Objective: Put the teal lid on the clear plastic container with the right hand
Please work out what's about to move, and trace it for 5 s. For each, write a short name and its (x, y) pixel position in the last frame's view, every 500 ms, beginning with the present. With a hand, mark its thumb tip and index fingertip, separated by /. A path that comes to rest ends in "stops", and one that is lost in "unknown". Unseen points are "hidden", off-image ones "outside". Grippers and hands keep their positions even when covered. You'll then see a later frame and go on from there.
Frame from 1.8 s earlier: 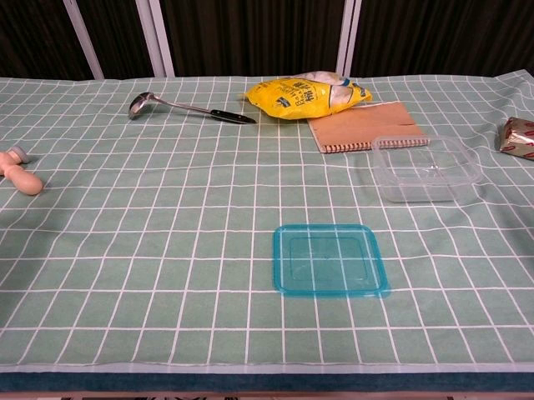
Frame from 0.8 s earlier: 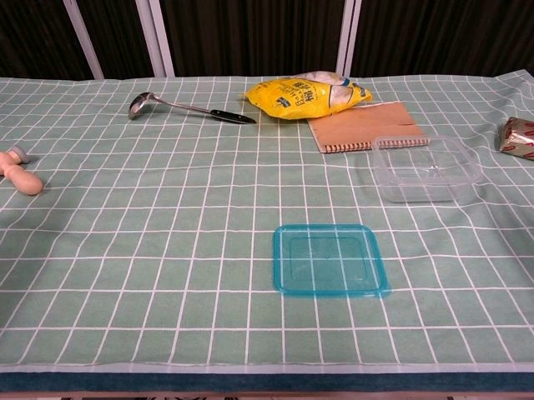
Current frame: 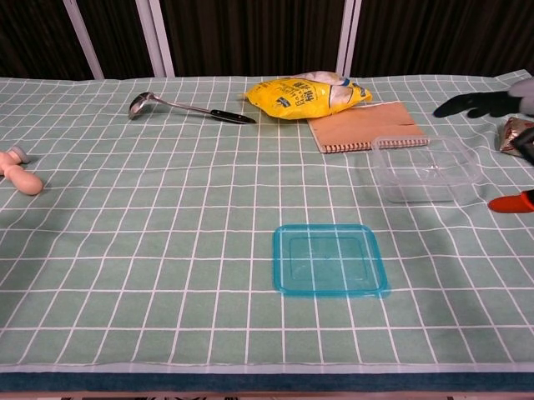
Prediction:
robot hand with orange thumb tip: (489, 205)/(434, 114) (383, 238)/(345, 153) (365, 270)/(329, 185) (351, 293)/(317, 207) (340, 297)/(313, 213) (334, 296)/(310, 215) (334, 294)/(311, 215) (334, 297)/(311, 215) (332, 300)/(308, 218) stops

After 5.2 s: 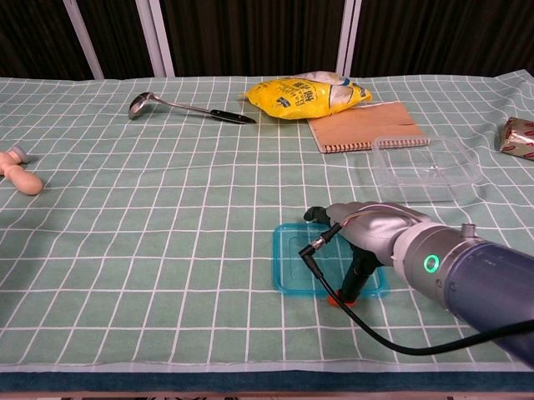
teal plastic lid: (328, 259) (327, 258) (326, 251) (327, 240) (348, 191) (416, 111) (476, 100) (464, 118) (445, 138) (431, 149) (423, 153)
robot hand with orange thumb tip: (327, 300)/(308, 219) (326, 299)/(308, 217) (326, 291)/(310, 209) (326, 280)/(313, 198) (349, 232)/(329, 148) (416, 145)/(396, 69) (485, 128)/(452, 72) (473, 143)/(446, 94) (454, 162)/(426, 114) (439, 172)/(412, 124) (431, 176)/(406, 130)

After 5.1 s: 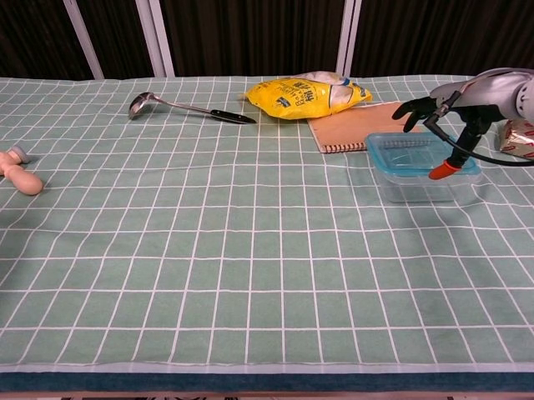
robot hand with orange thumb tip: (430, 177)/(406, 131) (427, 177)/(406, 131) (430, 177)/(407, 132) (435, 177)/(412, 134) (439, 173)/(418, 138) (450, 165)/(426, 127) (444, 102)/(438, 60) (435, 82)/(429, 79) (436, 96)/(437, 94) (443, 114)/(444, 111) (447, 127)/(449, 125)

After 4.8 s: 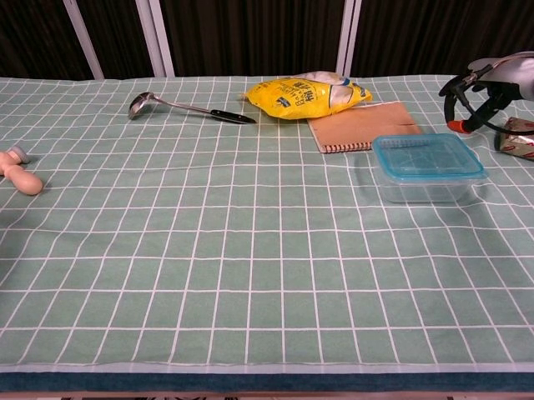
teal plastic lid: (429, 157) (429, 157) (430, 156) (431, 157) (421, 160) (420, 162) stops
robot hand with orange thumb tip: (448, 124)/(450, 122) (446, 132)/(448, 130) (446, 140)/(448, 138) (447, 145)/(448, 143) (440, 146)/(441, 143) (457, 109)/(459, 107) (440, 143)/(441, 140) (401, 156)/(403, 153) (400, 172)/(401, 169) (405, 174)/(406, 172) (402, 179)/(404, 177)

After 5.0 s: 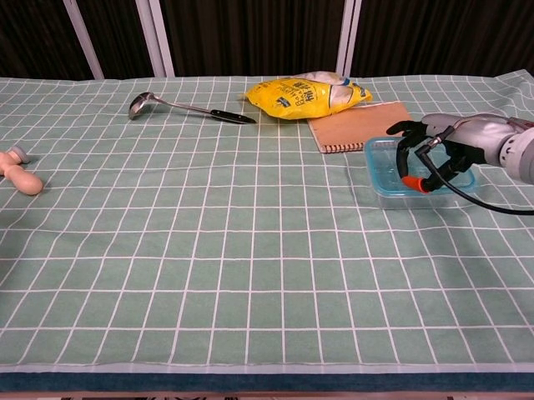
robot hand with orange thumb tip: (402, 179)/(404, 177) (429, 147)/(430, 144) (456, 151)/(457, 148) (441, 168)/(443, 165) (451, 168)/(453, 165) (451, 175)/(453, 173) (450, 178)/(452, 176) stops

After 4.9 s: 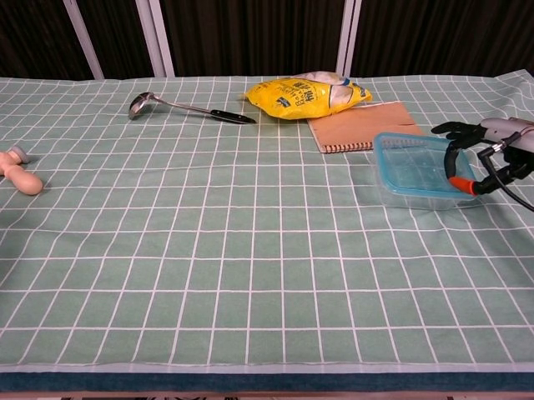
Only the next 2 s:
robot hand with orange thumb tip: (450, 179)/(451, 177) (450, 181)/(452, 177) (443, 172)/(445, 169) (443, 154)/(443, 143) (461, 114)/(455, 67)

